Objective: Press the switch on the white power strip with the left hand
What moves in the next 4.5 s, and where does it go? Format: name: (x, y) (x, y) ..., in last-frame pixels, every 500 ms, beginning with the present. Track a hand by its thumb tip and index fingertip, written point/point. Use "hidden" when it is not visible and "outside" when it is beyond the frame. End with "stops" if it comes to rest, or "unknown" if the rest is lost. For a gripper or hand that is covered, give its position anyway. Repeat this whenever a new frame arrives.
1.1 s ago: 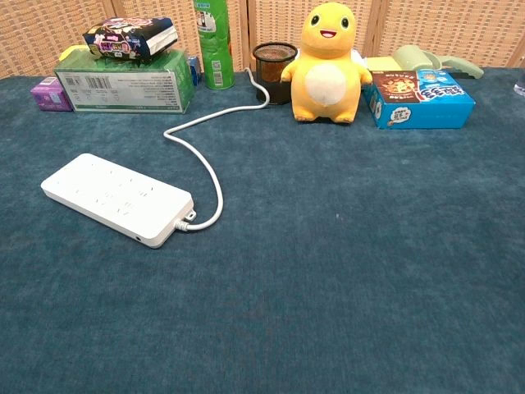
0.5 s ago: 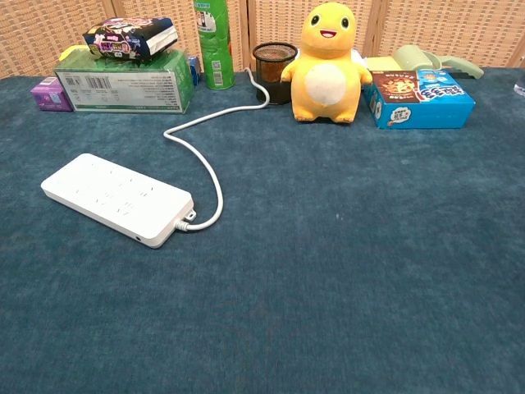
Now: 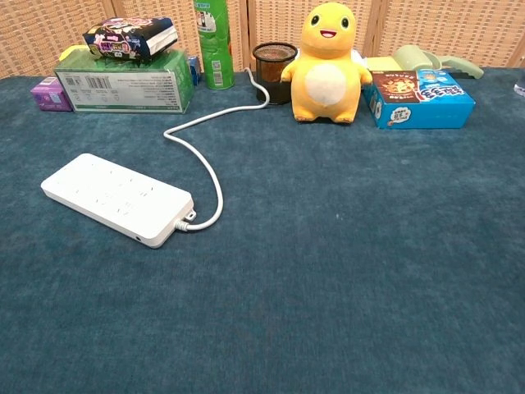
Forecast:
left robot hand: outside (0, 144)/(5, 126) (25, 171)/(52, 156) (68, 195)/(106, 184) (113, 204)/(143, 195) (125, 211)/(153, 204) (124, 213)/(151, 206) (122, 210)/(150, 202) (108, 186)/(138, 176) (31, 103)/(40, 83)

